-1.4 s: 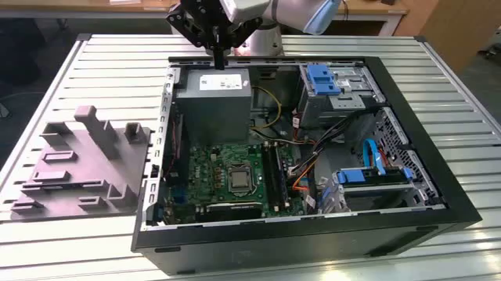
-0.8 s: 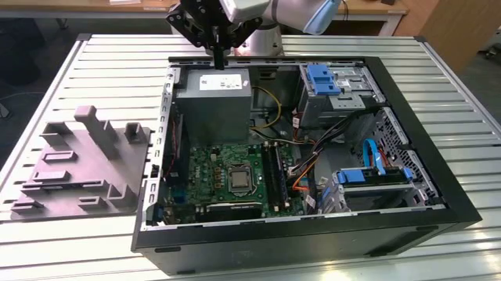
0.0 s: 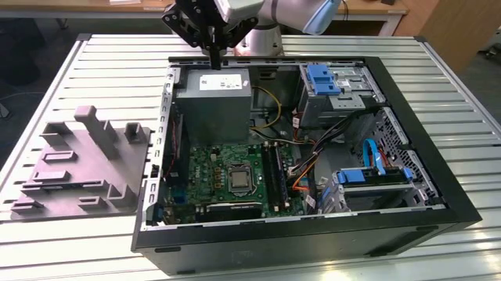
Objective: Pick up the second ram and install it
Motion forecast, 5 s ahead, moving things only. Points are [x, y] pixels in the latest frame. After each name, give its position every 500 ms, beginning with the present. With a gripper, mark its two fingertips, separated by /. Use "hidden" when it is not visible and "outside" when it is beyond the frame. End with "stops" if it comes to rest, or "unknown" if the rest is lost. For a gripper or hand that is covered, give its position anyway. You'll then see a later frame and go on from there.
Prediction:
gripper: [218, 73]/[218, 73] [215, 73]/[214, 73] [209, 73]/[209, 73] [204, 74]/[204, 74] [200, 74]/[199, 74] [194, 74]/[194, 74] [187, 74]/[187, 74] [178, 75]/[178, 75] [170, 75]/[170, 75] [162, 75]/[162, 75] [152, 75]/[152, 75]

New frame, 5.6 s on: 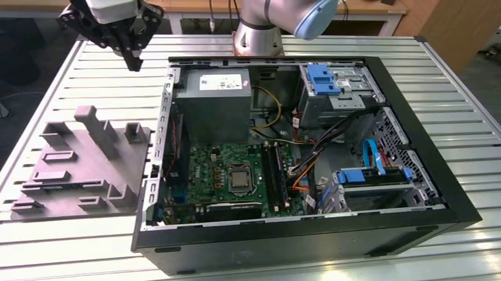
gripper: [140, 76]/[140, 76] [129, 76]/[129, 76] [119, 77]/[119, 77] [108, 77]/[108, 77] [97, 77]/[97, 77] [85, 78]/[84, 78] [72, 79]/[72, 79] [61, 79]/[61, 79] [49, 80]/[49, 80] [39, 81]/[39, 81] [32, 82]/[32, 82]

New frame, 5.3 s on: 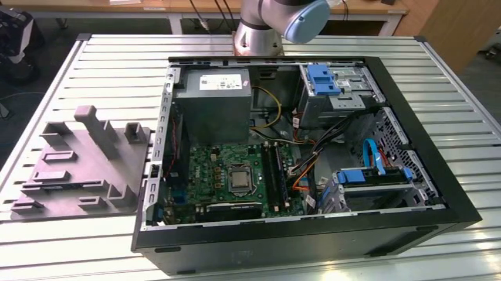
gripper: [30, 83]/[30, 83] [29, 84]/[29, 84] [29, 85]/[29, 85] [29, 90]/[29, 90] [30, 95]/[30, 95] [30, 101]/[30, 101] [30, 107]/[29, 107] [29, 112]/[29, 112] [29, 118]/[28, 118] [28, 124]/[28, 124] [27, 129]/[27, 129]

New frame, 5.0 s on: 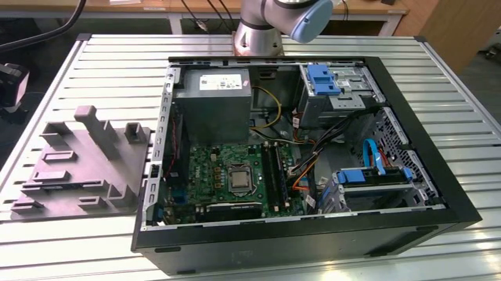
gripper: [27, 129]/[27, 129] [27, 134]/[26, 134] [26, 138]/[26, 138] stops

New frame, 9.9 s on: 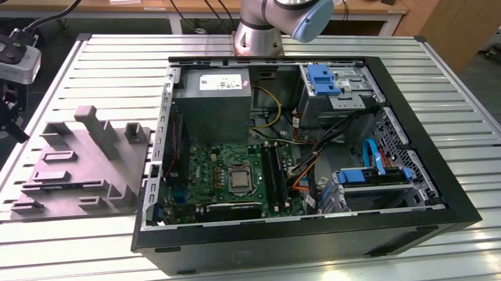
gripper: [28, 148]/[28, 148] [28, 149]/[28, 149] [28, 150]/[28, 150] [28, 151]/[28, 151] [29, 153]/[29, 153] [30, 154]/[30, 154] [32, 157]/[31, 157] [33, 160]/[33, 160] [34, 163]/[34, 163] [36, 166]/[36, 166] [38, 168]/[38, 169]

